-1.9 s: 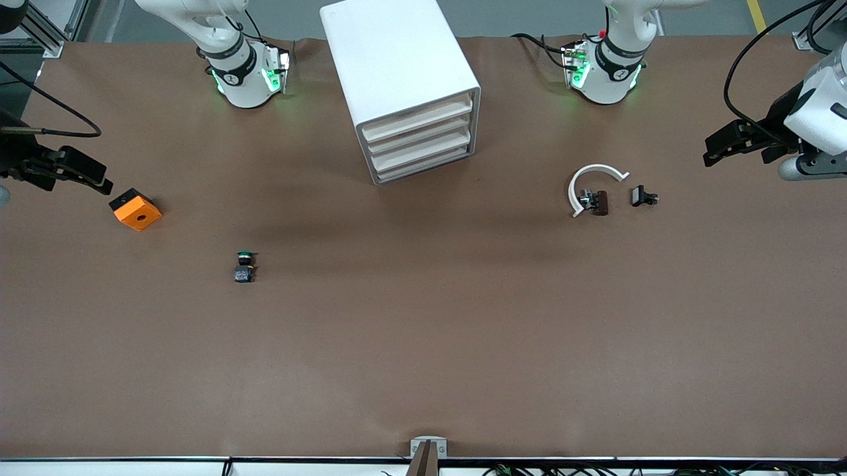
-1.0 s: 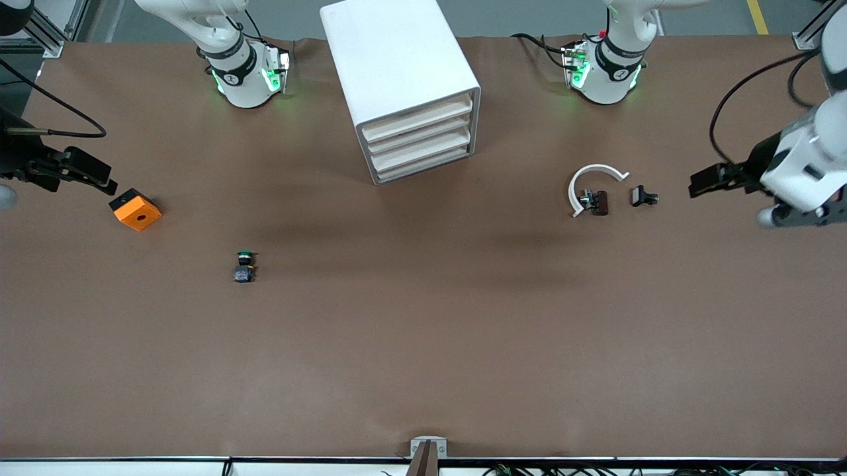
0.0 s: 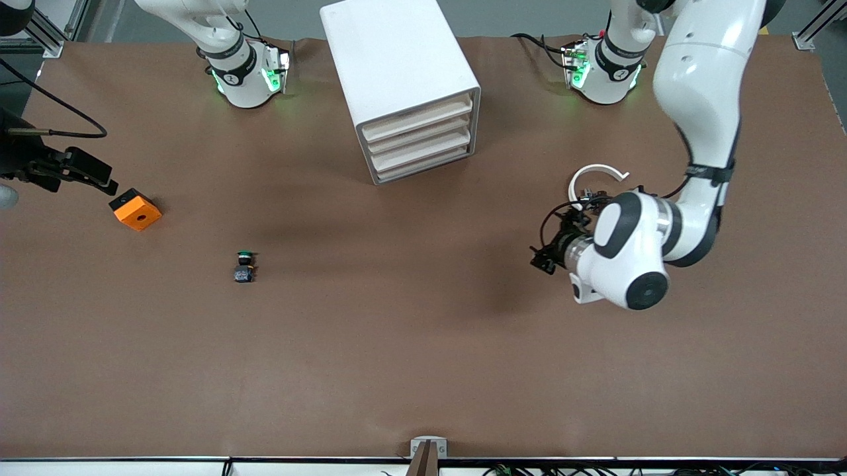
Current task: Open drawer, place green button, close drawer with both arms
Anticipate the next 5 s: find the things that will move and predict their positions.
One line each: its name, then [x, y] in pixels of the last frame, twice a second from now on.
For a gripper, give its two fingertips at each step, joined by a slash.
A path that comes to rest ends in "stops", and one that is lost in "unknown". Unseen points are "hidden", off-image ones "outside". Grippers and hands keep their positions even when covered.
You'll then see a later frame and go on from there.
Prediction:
green push button: [245, 267] [245, 267] [245, 267] [245, 267] [245, 267] [245, 267] [245, 267] [242, 268] [231, 252] [302, 222] [376, 191]
white drawer: [408, 116] [408, 116] [408, 116] [408, 116] [408, 116] [408, 116] [408, 116] [418, 139] [426, 158] [428, 163] [429, 168]
robot's left gripper: [535, 247]/[558, 216] [476, 232]/[484, 199] [441, 205]/[439, 177] [429, 184]/[425, 162] [424, 165]/[422, 149] [419, 154]/[418, 145] [420, 152]/[419, 148] [430, 176]/[430, 172] [440, 198]/[440, 194] [449, 221]/[450, 208] [464, 256]/[464, 224]
robot's right gripper: [60, 187]/[113, 190] [104, 205]/[154, 206] [178, 243]/[221, 241] [208, 264]/[246, 262] [213, 269]/[249, 266] [217, 273]/[251, 270] [220, 276]/[253, 273] [230, 278]/[245, 276] [218, 262]/[235, 262] [280, 215]/[298, 220] [373, 171]/[387, 181]

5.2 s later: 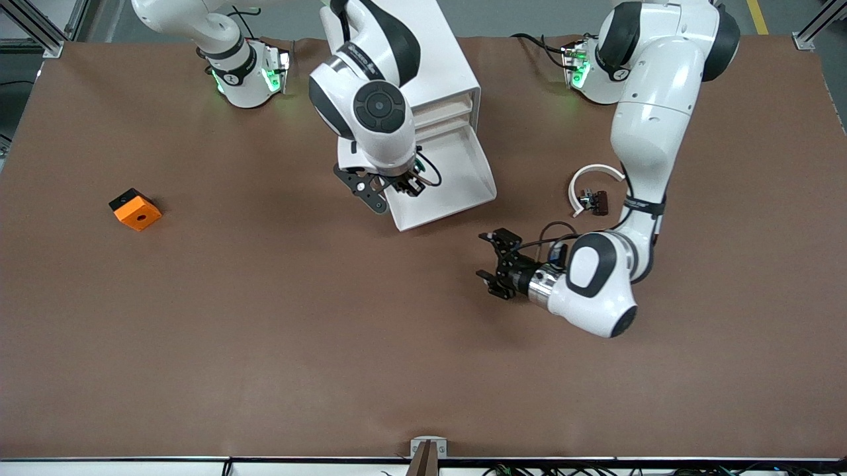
green push button: [408, 178] [421, 183] [433, 188] [437, 189] [438, 189] [438, 189] [438, 189] [432, 176] [420, 148] hidden hidden
white drawer: [430, 171] [430, 171] [430, 171] [430, 171] [430, 171] [430, 171] [430, 171] [424, 158] [412, 128] [408, 116] [408, 116]
robot's left gripper: [479, 271]/[481, 237] [523, 293]/[530, 254] [552, 302]/[563, 262] [563, 295]/[590, 263] [557, 289]/[595, 268] [484, 271]/[520, 260] [455, 232]/[488, 225] [435, 210]/[468, 203] [418, 183]/[450, 175] [412, 167]/[443, 161] [410, 167]/[442, 160]
robot's right gripper: [392, 176]/[405, 187] [419, 181]/[428, 194] [422, 181]/[431, 194] [425, 184]/[435, 198] [418, 171]/[439, 200] [339, 142]/[371, 173] [210, 149]/[257, 166] [115, 172]/[164, 178] [78, 176]/[129, 179] [77, 165]/[127, 168] [67, 161]/[118, 165]

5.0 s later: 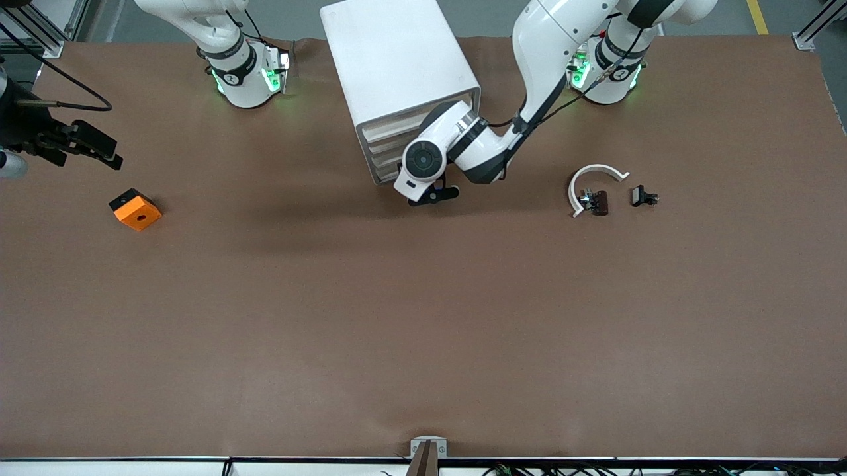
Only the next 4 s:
robot's left gripper: [410, 167]/[442, 160] [467, 257]/[499, 241] [560, 302]/[595, 282] [649, 272]/[693, 254] [717, 220]/[772, 211] [713, 166]/[769, 159] [702, 143]/[756, 137] [702, 153]/[756, 147] [706, 162]/[761, 156]

